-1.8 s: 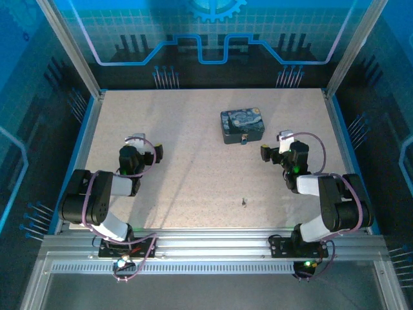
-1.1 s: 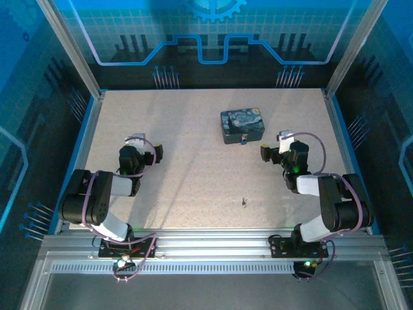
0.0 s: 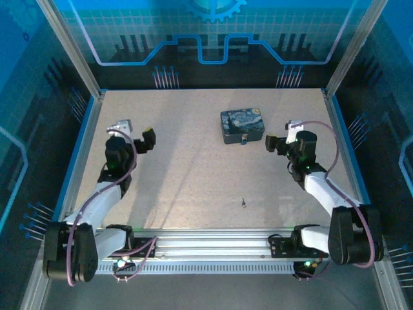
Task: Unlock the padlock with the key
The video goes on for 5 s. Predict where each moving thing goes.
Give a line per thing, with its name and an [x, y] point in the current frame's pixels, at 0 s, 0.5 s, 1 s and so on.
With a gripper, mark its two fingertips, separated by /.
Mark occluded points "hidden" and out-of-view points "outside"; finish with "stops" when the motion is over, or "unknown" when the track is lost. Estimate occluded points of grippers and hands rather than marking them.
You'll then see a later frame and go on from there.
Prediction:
small metal key: [244, 203] [244, 203] [244, 203] hidden hidden hidden hidden hidden [235, 184] [227, 174] [224, 172]
robot's left gripper: [126, 132]/[148, 129] [146, 148]/[163, 141] [174, 168]/[189, 161] [190, 176]/[205, 171] [190, 176]/[205, 170] [190, 175]/[204, 169] [189, 175]/[204, 169] [188, 175]/[203, 169] [197, 169]/[208, 166] [215, 164]/[220, 165] [223, 166]/[226, 167]
robot's right gripper: [271, 136]/[293, 134] [262, 150]/[283, 152] [246, 181]/[265, 181] [242, 201]/[255, 199] [242, 204]/[251, 202] [240, 204]/[247, 203] [243, 204]/[247, 203] [243, 202]/[244, 202] [237, 187]/[237, 187] [228, 175]/[228, 175] [227, 174]/[227, 174]

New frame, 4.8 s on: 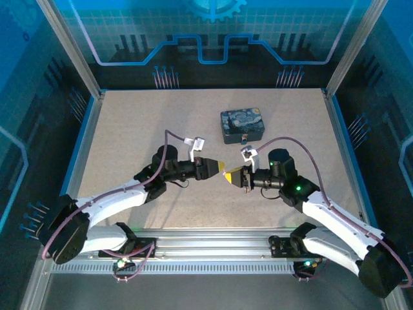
small metal key: [224, 172] [224, 172] [223, 172] [223, 172] [223, 172] [222, 172] [223, 172] [224, 172] [228, 173] [235, 176] [239, 177]
robot's left gripper: [220, 164]/[224, 165] [224, 167]/[226, 168] [225, 167]/[226, 167] [226, 167]/[226, 167] [225, 167]/[226, 167] [225, 167]/[225, 167] [224, 167]/[224, 167] [224, 166]/[224, 166] [219, 164]/[224, 166] [209, 150]/[220, 148] [214, 140]/[228, 134]
robot's right gripper: [227, 175]/[227, 175] [227, 174]/[227, 174] [228, 172]/[231, 170] [226, 172]/[229, 170] [224, 174]/[227, 172] [223, 174]/[225, 173] [225, 174]/[225, 174] [226, 174]/[226, 174] [229, 178]/[229, 178] [238, 179]/[238, 179] [241, 180]/[241, 180]

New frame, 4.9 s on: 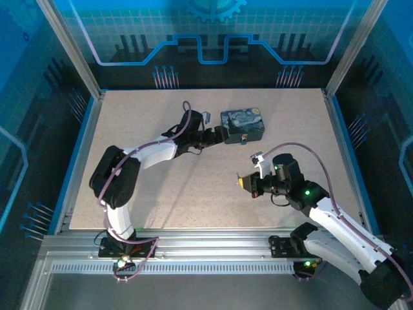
small metal key: [239, 177] [240, 180] [241, 182] [242, 182] [242, 182] [241, 182] [236, 181] [229, 176] [221, 158] [214, 148] [214, 148]
blue painted tin box: [242, 126] [242, 126] [242, 126] [239, 129] [231, 135] [218, 141] [211, 144] stops
small blue padlock: [244, 141] [244, 141] [244, 141] [240, 144] [230, 150] [217, 157] [206, 160] [205, 160] [205, 160] [205, 160] hidden
robot's left gripper: [213, 141]/[227, 135] [219, 136]/[232, 128] [218, 138]/[230, 131] [212, 140]/[224, 133] [203, 147]/[215, 140] [189, 155]/[201, 148] [178, 153]/[191, 145] [172, 155]/[187, 149] [187, 166]/[201, 167] [191, 167]/[204, 168] [195, 162]/[207, 164]
robot's right gripper: [241, 180]/[241, 180] [243, 183]/[243, 183] [243, 185]/[244, 185] [244, 185]/[244, 185] [244, 185]/[245, 185] [243, 186]/[243, 186] [239, 185]/[239, 184] [230, 179]/[231, 179] [221, 158]/[222, 158] [216, 149]/[217, 149] [218, 151]/[218, 151]

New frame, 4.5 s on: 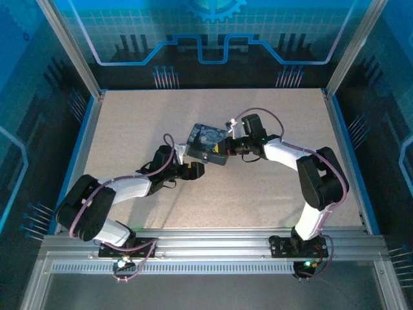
small metal key: [214, 148] [214, 148] [215, 149] [215, 149] [215, 149] [215, 149] [215, 149] [215, 149] [218, 149] [221, 167] [217, 177]
blue painted tin box: [210, 144] [210, 144] [210, 144] [210, 144] [210, 144] [210, 143] [210, 143] [210, 143] [209, 145] [206, 149] [206, 152]
robot's left gripper: [191, 167]/[204, 168] [195, 162]/[207, 164] [199, 159]/[209, 160] [201, 159]/[211, 160] [203, 159]/[211, 160] [206, 160]/[213, 160] [207, 160]/[212, 160] [207, 160]/[211, 160] [208, 161]/[211, 160] [206, 164]/[209, 163] [206, 168]/[209, 167]
robot's right gripper: [216, 149]/[216, 149] [218, 151]/[218, 151] [218, 151]/[218, 151] [217, 151]/[218, 151] [217, 151]/[218, 151] [217, 151]/[218, 151] [217, 151]/[217, 151] [217, 151]/[217, 151] [221, 149]/[221, 149] [223, 168]/[224, 168] [220, 181]/[220, 181]

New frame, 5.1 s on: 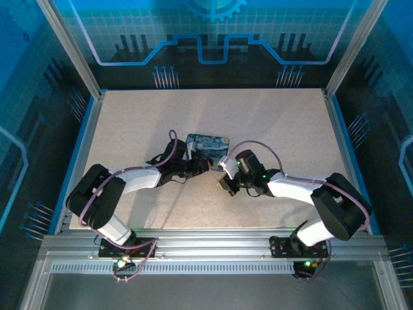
small metal key: [216, 179] [215, 177] [214, 176] [213, 174] [213, 174] [213, 174] [213, 174] [213, 173] stops
robot's right gripper: [220, 182]/[220, 181] [218, 179]/[218, 179] [215, 176]/[216, 176] [215, 176]/[215, 176] [215, 176]/[216, 176] [216, 176]/[216, 176] [215, 175]/[216, 175] [216, 174]/[216, 174] stops

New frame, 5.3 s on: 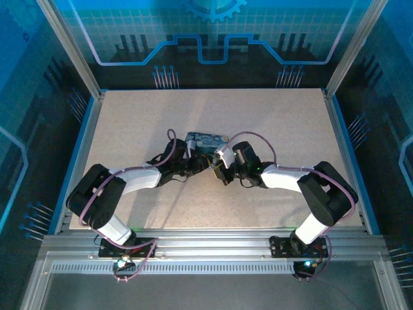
small metal key: [212, 169] [212, 168] [213, 169] [215, 172] [214, 174] [214, 175] [214, 177] stops
robot's left gripper: [206, 166]/[209, 165] [207, 167]/[210, 165] [209, 167]/[211, 165] [210, 173]/[216, 169] [205, 176]/[214, 171] [202, 178]/[208, 171] [204, 179]/[208, 172] [208, 177]/[210, 171] [210, 176]/[212, 172] stops
robot's right gripper: [214, 170]/[214, 170] [214, 169]/[214, 169] [215, 169]/[215, 169] [216, 172]/[217, 172] [216, 174]/[216, 174] [215, 177]/[215, 177] [214, 180]/[215, 180] [214, 180]/[215, 180] [214, 181]/[215, 181] [215, 180]/[217, 181] [217, 173]/[227, 170]

